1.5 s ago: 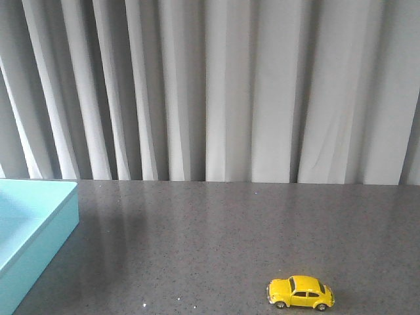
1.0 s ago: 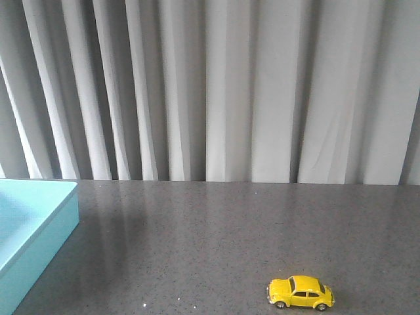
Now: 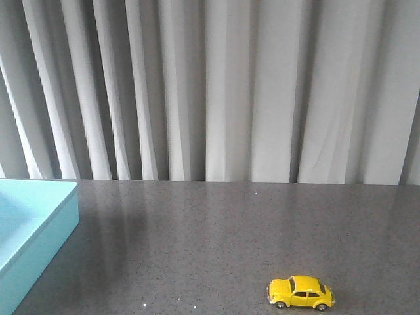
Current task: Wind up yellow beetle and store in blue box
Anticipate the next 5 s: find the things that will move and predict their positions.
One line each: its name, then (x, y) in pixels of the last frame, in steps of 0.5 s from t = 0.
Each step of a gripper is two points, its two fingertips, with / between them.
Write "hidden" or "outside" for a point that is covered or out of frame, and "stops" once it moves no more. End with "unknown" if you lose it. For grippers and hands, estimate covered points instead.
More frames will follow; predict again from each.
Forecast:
yellow toy beetle car: (301, 293) (301, 293) (301, 293) (301, 293) (303, 293) (323, 293) (370, 294) (418, 295) hidden (373, 298) (113, 311)
robot's right gripper: outside (403, 179)/outside (304, 242)/(340, 243) (301, 274)/(336, 275) (303, 282)/(332, 282) (324, 289)/(349, 286) (378, 292)/(403, 289) outside outside outside outside

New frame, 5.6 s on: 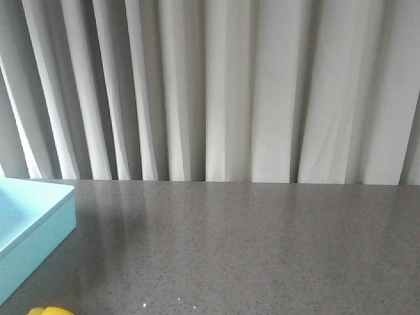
robot's left gripper: outside outside outside outside outside outside outside outside (40, 223)/(49, 231) (32, 222)/(48, 234) (32, 226)/(47, 237)

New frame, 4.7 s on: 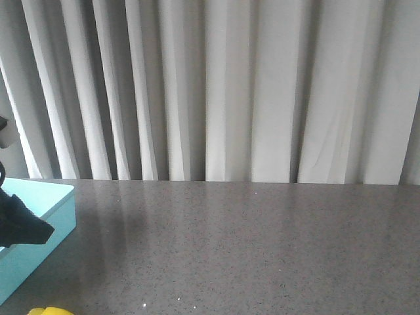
yellow toy beetle car: (51, 314) (51, 314) (51, 314) (51, 314) (51, 314) (56, 314) (80, 314) (93, 313) (76, 249) (20, 184) (2, 213)
robot's left gripper: (32, 222)/(48, 234) (33, 221)/(49, 233) (30, 231)/(43, 245) (42, 250)/(49, 268) (51, 280)/(56, 300) outside (80, 314)/outside (93, 313)/outside (84, 256)/(90, 270) outside outside

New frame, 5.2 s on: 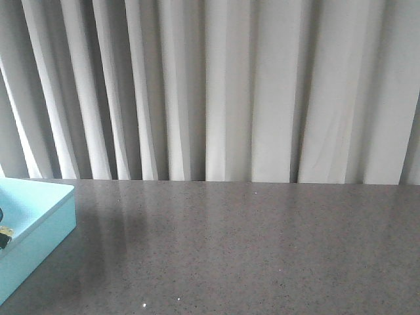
yellow toy beetle car: (2, 235) (1, 247) stops

